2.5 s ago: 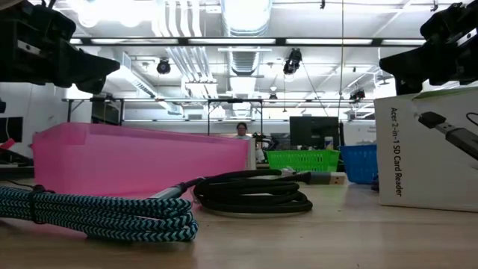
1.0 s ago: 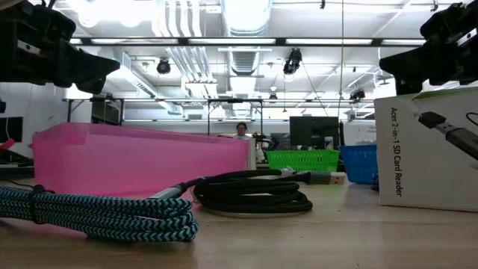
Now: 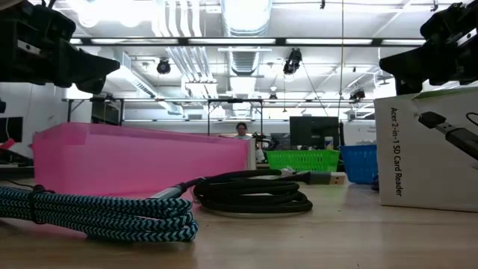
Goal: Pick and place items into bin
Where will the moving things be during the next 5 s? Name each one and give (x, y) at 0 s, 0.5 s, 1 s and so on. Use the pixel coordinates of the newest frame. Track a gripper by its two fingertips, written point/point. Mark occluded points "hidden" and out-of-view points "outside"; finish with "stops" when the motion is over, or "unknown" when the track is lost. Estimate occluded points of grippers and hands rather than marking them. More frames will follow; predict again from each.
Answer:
robot's left gripper: (114, 69)/(114, 69) (114, 69)/(114, 69) (114, 68)/(114, 68) (116, 55)/(116, 55) (115, 27)/(115, 27) (123, 32)/(118, 26) (120, 6)/outside (121, 19)/(114, 10) (117, 9)/outside (119, 12)/(112, 3) (124, 20)/(117, 12)
robot's right gripper: (379, 65)/(379, 65) (379, 65)/(379, 65) (379, 65)/(379, 65) (378, 55)/(378, 55) (383, 31)/(380, 35) (387, 15)/(373, 30) outside/(353, 9) outside outside outside/(385, 10) outside/(418, 21)

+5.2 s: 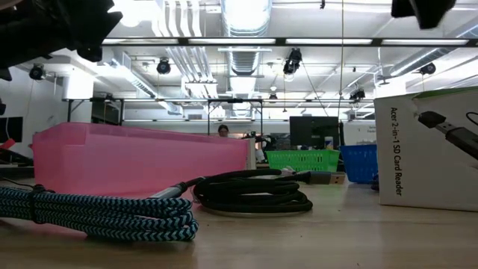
white Acer card reader box: (450, 149) (450, 149) (450, 149) (450, 149) (450, 149) (450, 149) (449, 150) (448, 152) (451, 151) (443, 134) (378, 100)
robot's right gripper: outside/(436, 30) (461, 25)/(447, 51) (468, 25)/(450, 51) (465, 28)/(446, 54) outside/(453, 61) outside/(457, 92) outside/(460, 116) outside/(477, 140) outside outside (394, 79)/(392, 81)

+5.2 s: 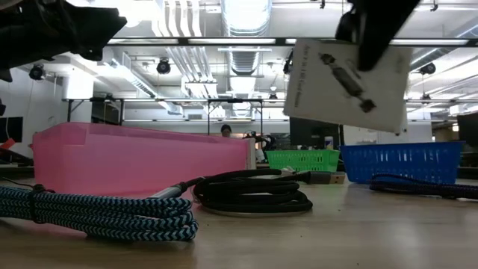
white Acer card reader box: (347, 85) (314, 90) (319, 91) (332, 90) (339, 91) (326, 96) (316, 103) (307, 109) (306, 120) (306, 139) (306, 145)
robot's right gripper: (362, 73)/(361, 74) (321, 81)/(321, 81) (314, 85)/(315, 86) (336, 82)/(336, 83) (349, 82)/(349, 82) (332, 90)/(333, 90) (321, 98)/(321, 97) (311, 104)/(311, 104) (310, 114)/(311, 114) (311, 135)/(312, 135) (313, 140)/(314, 140)

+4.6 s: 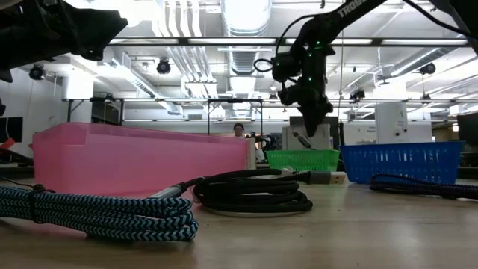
white Acer card reader box: (306, 143) (306, 145) (306, 147) (305, 149) (306, 152) (308, 154) stops
robot's right gripper: (311, 137)/(312, 137) (313, 140)/(314, 140) (311, 141)/(311, 141) (309, 143)/(310, 143) (315, 149)/(315, 149) (314, 150)/(314, 150) (313, 150)/(316, 150) (310, 144)/(314, 145) (309, 138)/(313, 139) (304, 130)/(308, 131) (293, 126)/(298, 127)

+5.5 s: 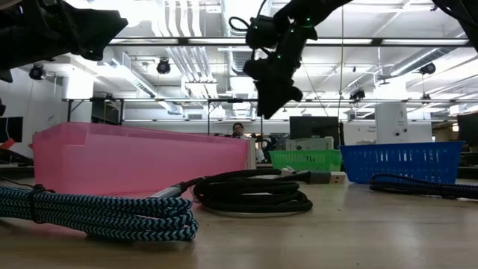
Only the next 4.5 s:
pale card reader box: (250, 157) (250, 157) (250, 157) (250, 157) (250, 157) (249, 157) (254, 133) (259, 109) (270, 98) (286, 95)
robot's right gripper: (258, 116)/(264, 119) (245, 122)/(252, 123) (243, 134)/(251, 135) (242, 147)/(250, 147) (244, 148)/(248, 147) (246, 149)/(247, 149) (250, 129)/(252, 129) (268, 98)/(270, 99) (287, 77)/(288, 78) (302, 81)/(303, 82)

